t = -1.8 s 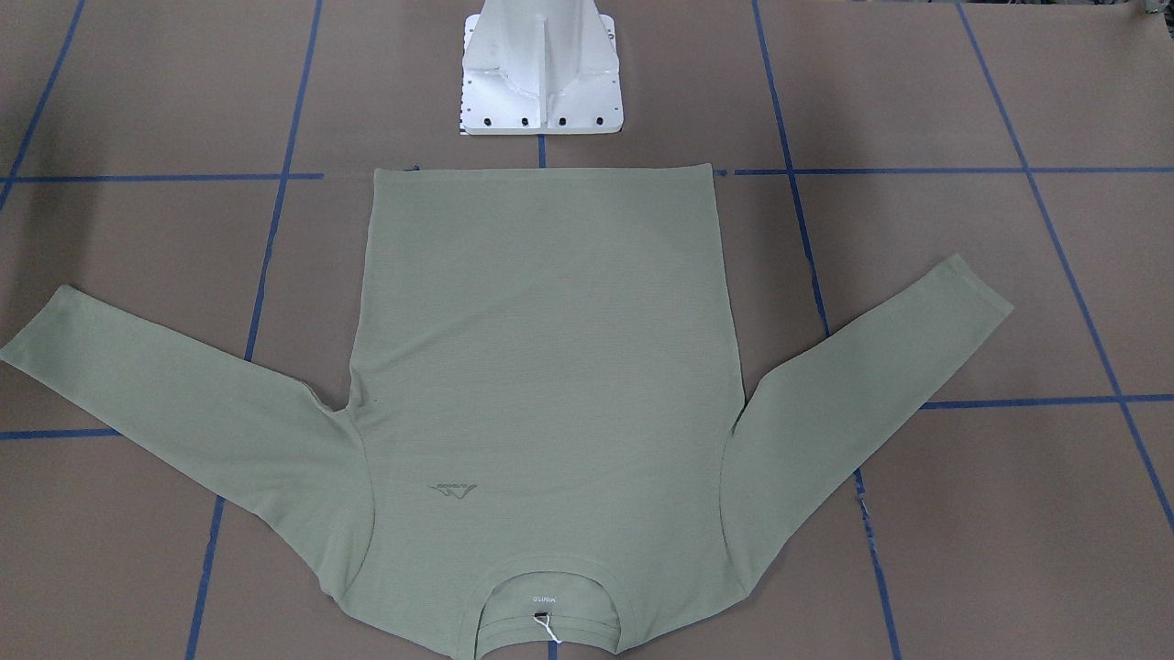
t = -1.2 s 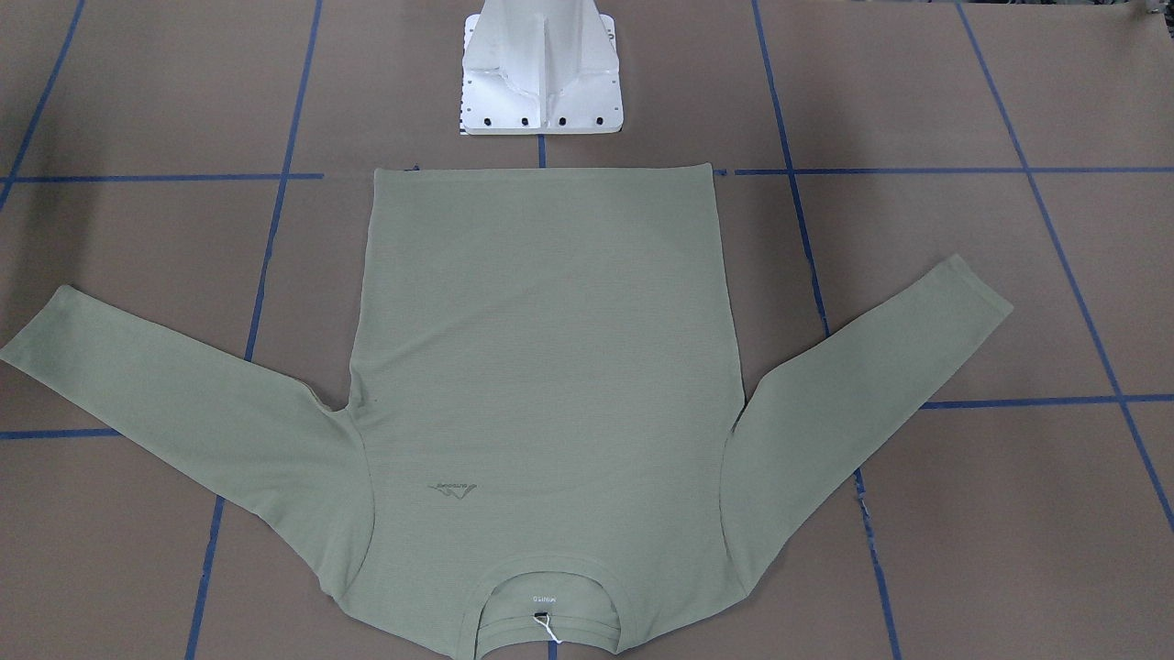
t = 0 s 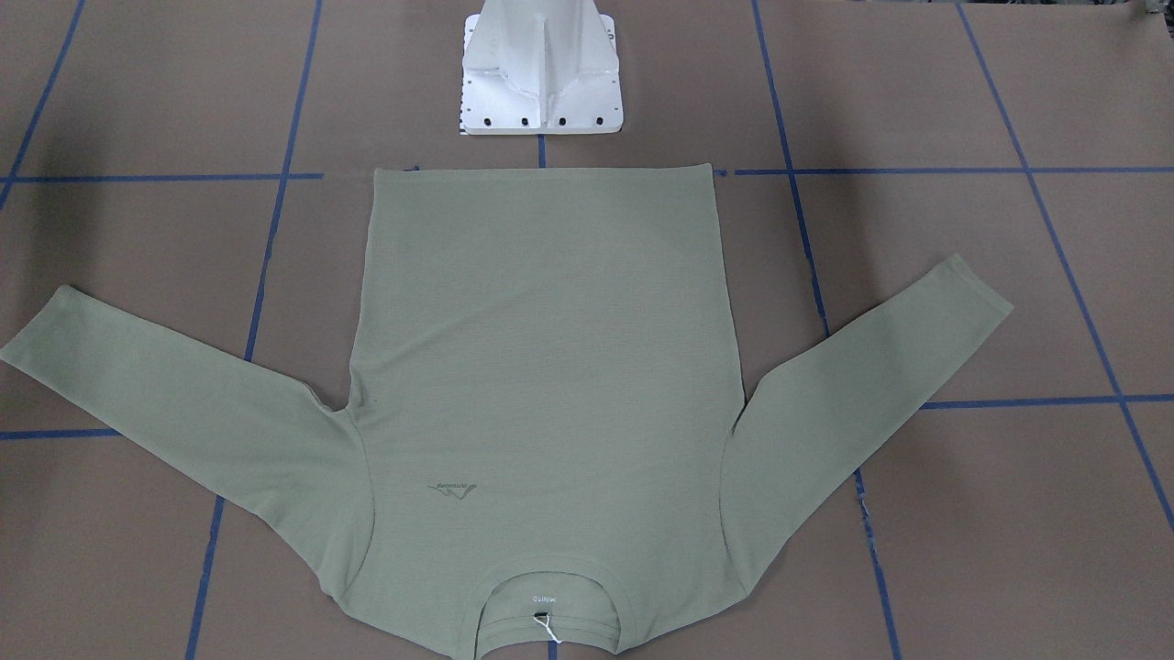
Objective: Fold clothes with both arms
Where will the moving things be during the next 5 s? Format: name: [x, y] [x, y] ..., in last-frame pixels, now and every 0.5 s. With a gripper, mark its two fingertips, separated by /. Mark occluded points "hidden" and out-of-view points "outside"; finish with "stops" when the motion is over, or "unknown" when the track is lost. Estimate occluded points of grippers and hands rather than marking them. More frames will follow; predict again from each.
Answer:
green long-sleeve shirt: [532, 411] [532, 411] [532, 411] [532, 411] [532, 411] [532, 411] [532, 411] [532, 411] [536, 411] [542, 411] [557, 414]
robot's right gripper: outside [8, 342]/outside [34, 358]/outside [36, 356]/outside [48, 353]/outside [49, 353]/outside [46, 355]/[5, 359] [35, 359]/[29, 360] [54, 354]/[51, 354] [106, 330]/[102, 330] [295, 342]/[291, 341]

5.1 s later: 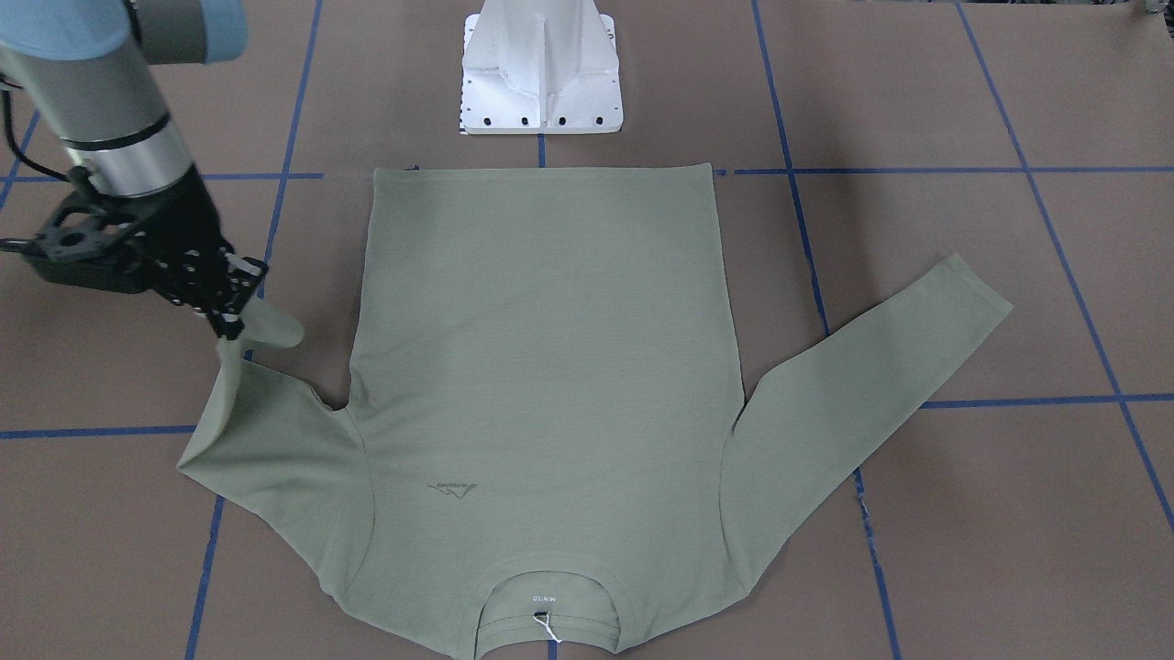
green long-sleeve shirt: [560, 414] [579, 413] stops
robot's left gripper: outside outside outside outside outside outside outside outside/[1124, 234] [1096, 272]/[1027, 243] [1020, 269]/[960, 242] [999, 273]/[942, 247]
robot's right gripper: [341, 349]/[337, 348] [560, 385]/[556, 383] [658, 360]/[654, 359] [682, 369]/[678, 368] [701, 408]/[681, 404] [742, 420]/[661, 400] [625, 433]/[533, 412] [310, 446]/[206, 451] outside outside outside

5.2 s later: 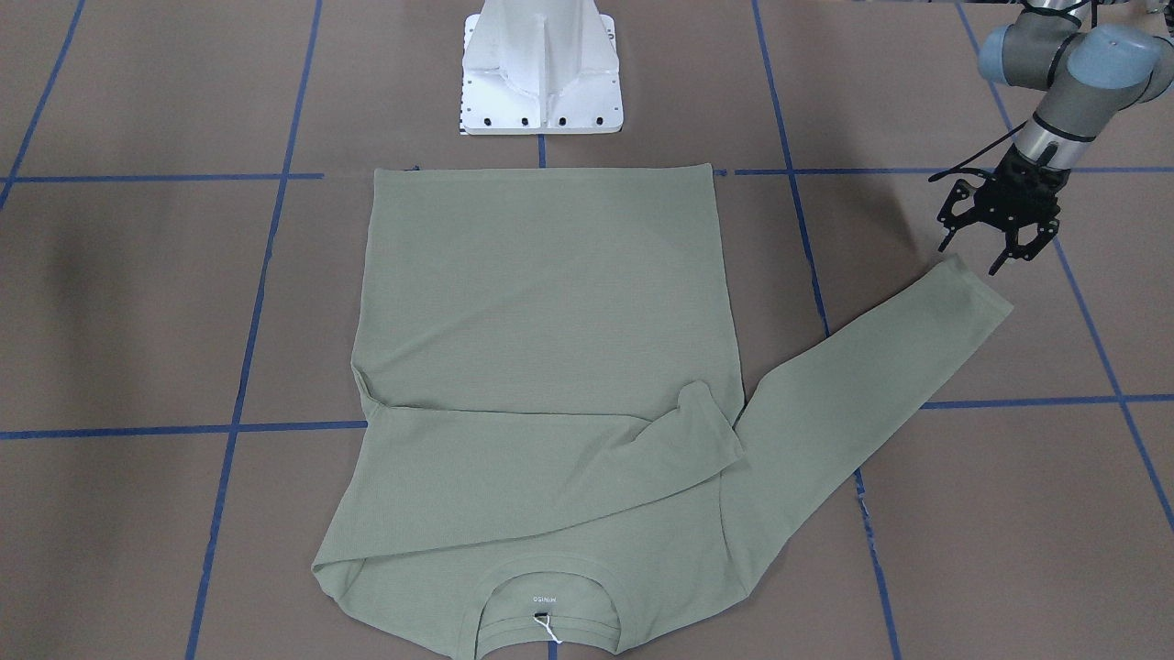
green long-sleeve shirt: [587, 412] [587, 412] [587, 413] [586, 414] [583, 415] [566, 416] [554, 416] [548, 416] stops
robot's left gripper: [992, 273]/[941, 250] [980, 274]/[936, 252] [971, 274]/[941, 259] [958, 274]/[956, 273] [941, 308]/[939, 307] [809, 383]/[807, 382] [579, 413]/[577, 413] [439, 366]/[437, 365] [427, 333]/[425, 332] [414, 321]/[399, 310] [496, 333]/[433, 297]

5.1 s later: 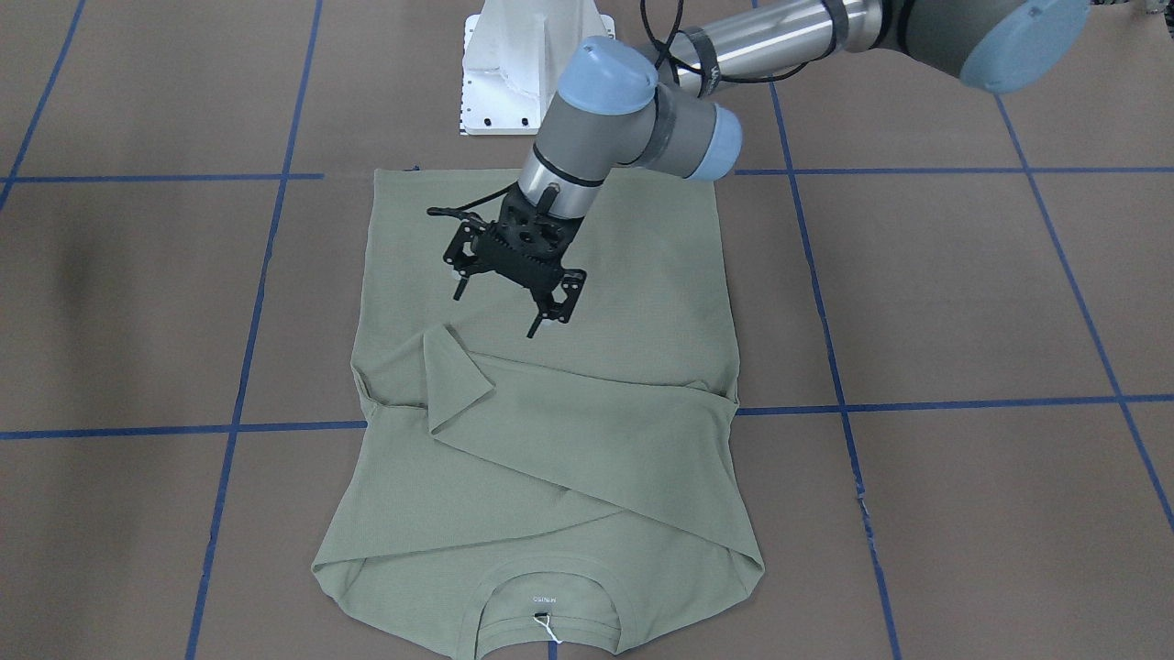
robot's left gripper: [528, 332]/[463, 297] [717, 304]/[646, 273] [838, 297]/[764, 264] [918, 287]/[847, 250] stops
robot's right gripper: outside [160, 343]/[71, 363] [379, 336]/[299, 341] [490, 383]/[425, 379] [504, 403]/[458, 399] [503, 397]/[464, 394] [498, 393]/[464, 391] [482, 392]/[477, 391] [438, 399]/[437, 399] [373, 405]/[372, 405] [362, 410]/[360, 410]

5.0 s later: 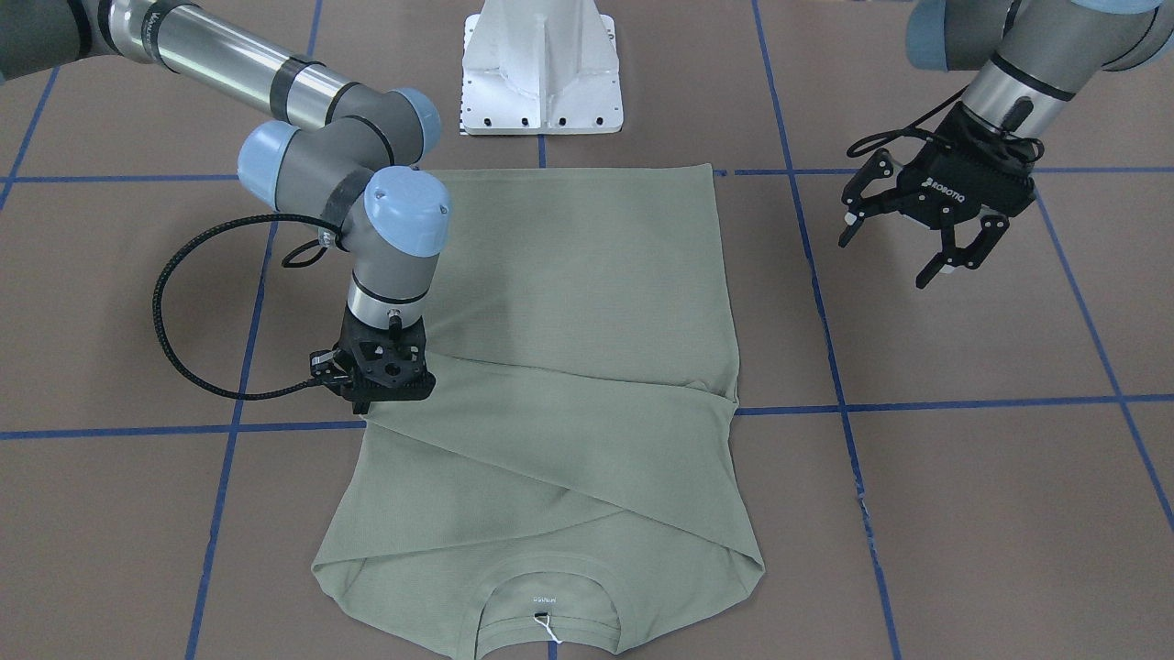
robot's left gripper: [914, 284]/[844, 246] [911, 281]/[840, 246] [895, 265]/[829, 236] [834, 226]/[781, 205] [758, 194]/[713, 186] [728, 178]/[688, 175] [715, 178]/[682, 177] [718, 179]/[685, 178] [715, 177]/[682, 176] [710, 174]/[680, 173] [697, 174]/[688, 173]
robot's right gripper: [361, 410]/[360, 410] [407, 411]/[359, 413] [399, 302]/[330, 302] [386, 198]/[332, 200] [391, 173]/[344, 172] [393, 171]/[347, 171] stops

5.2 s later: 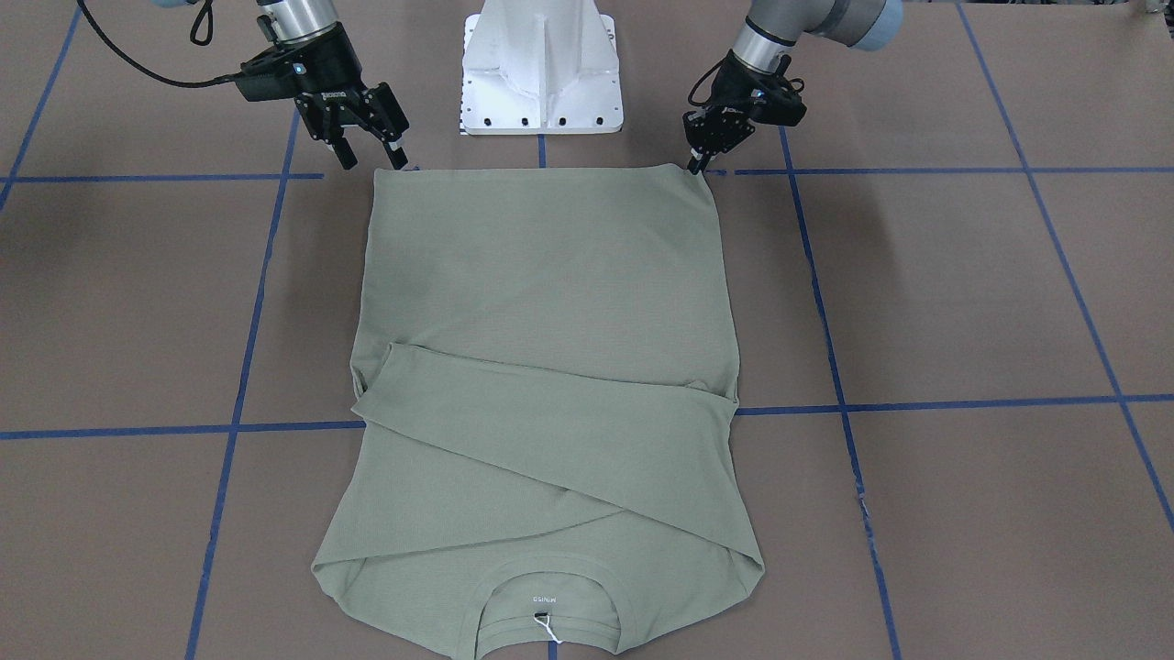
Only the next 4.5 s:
green long-sleeve shirt: [543, 416] [543, 416] [543, 414] [543, 414] [543, 414] [543, 414] [543, 414] [542, 406] [534, 329] [541, 259]
robot's left gripper: [694, 173]/[693, 173] [690, 164]/[689, 164] [679, 147]/[678, 147] [678, 146]/[677, 145] [678, 146]/[677, 146] [678, 146]/[677, 146] [678, 147]/[677, 147] [677, 137]/[676, 136] [689, 28]/[687, 27] outside
robot's right gripper: [402, 170]/[355, 170] [406, 165]/[363, 161] [396, 167]/[362, 160] [392, 177]/[359, 169] [397, 179]/[369, 172] [395, 181]/[374, 176] [384, 181]/[383, 181] [376, 172]/[375, 172] [348, 55]/[347, 55] [351, 38]/[350, 38]

